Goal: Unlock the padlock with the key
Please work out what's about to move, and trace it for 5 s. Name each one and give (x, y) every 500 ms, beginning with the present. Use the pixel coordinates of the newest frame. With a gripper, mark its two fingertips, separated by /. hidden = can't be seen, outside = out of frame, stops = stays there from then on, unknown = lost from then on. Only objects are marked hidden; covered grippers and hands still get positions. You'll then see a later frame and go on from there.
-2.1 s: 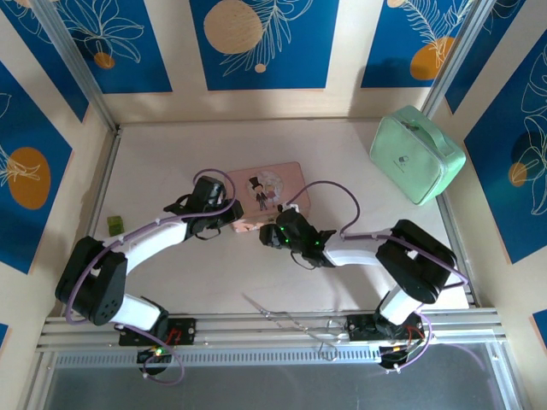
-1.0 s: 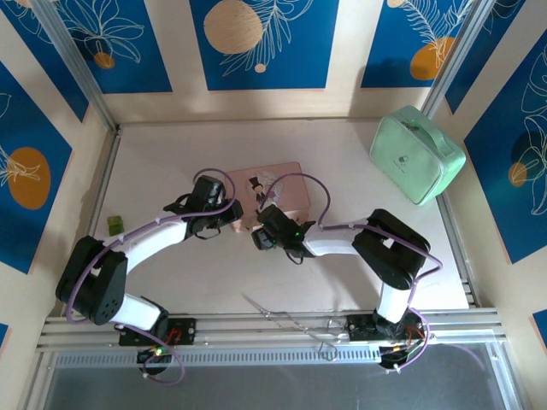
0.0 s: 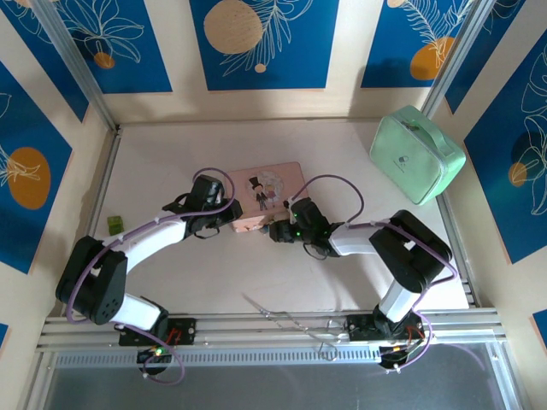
robot's right gripper: (269, 220)/(283, 219) (261, 219)/(272, 218) (260, 221)/(268, 220) (260, 222)/(267, 221) (256, 219)/(263, 219) (263, 221)/(265, 220) stops

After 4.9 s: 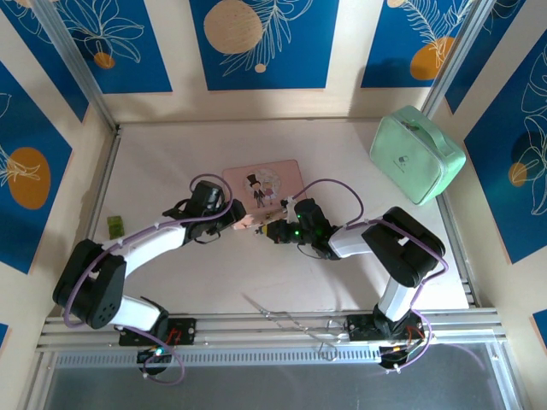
robot's left gripper: (226, 222)/(243, 213) (228, 221)/(243, 213) (229, 220)/(242, 212) (228, 219)/(241, 211) (225, 218)/(240, 210) (229, 213)/(243, 206) stops
robot's right gripper: (264, 222)/(264, 222) (264, 222)/(264, 222) (267, 219)/(267, 219) (267, 218)/(267, 218) (266, 216)/(266, 216) (265, 216)/(265, 216) (273, 217)/(273, 217) (273, 217)/(273, 217) (274, 218)/(274, 218) (272, 220)/(272, 220) (270, 222)/(270, 222)

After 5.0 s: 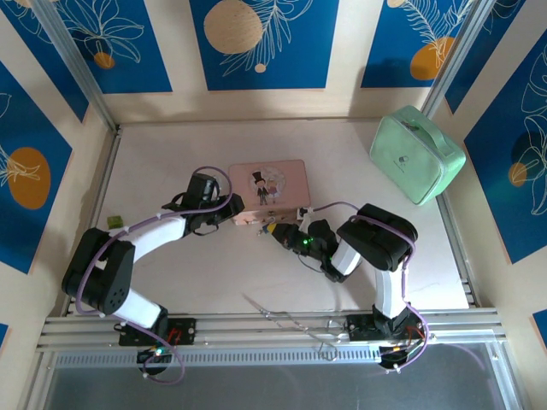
small blue padlock with key: (265, 229) (266, 228) (266, 227) (265, 226) (265, 226) (265, 225) (266, 225) (267, 225) (270, 225) (274, 224) (274, 238)
robot's right gripper: (270, 222)/(270, 222) (271, 221)/(271, 221) (271, 220)/(271, 220) (269, 219)/(269, 219) (269, 219)/(269, 219) (270, 218)/(270, 218) (272, 218)/(272, 218) (273, 218)/(273, 218) (275, 216)/(275, 217) (279, 214)/(279, 214) (278, 223)/(278, 223)

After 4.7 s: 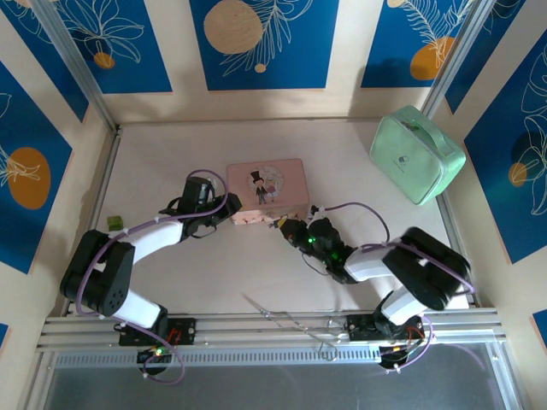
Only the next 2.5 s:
small blue padlock with key: (276, 224) (272, 247) (268, 260) (271, 260) stops
robot's left gripper: (227, 213)/(239, 206) (219, 217)/(237, 207) (210, 205)/(231, 198) (212, 216)/(230, 209) (199, 191)/(222, 187) (166, 187)/(197, 189)
robot's right gripper: (281, 216)/(281, 216) (276, 235)/(276, 235) (267, 250)/(267, 250) (269, 246)/(277, 251) (296, 210)/(314, 216) (349, 203)/(376, 209)

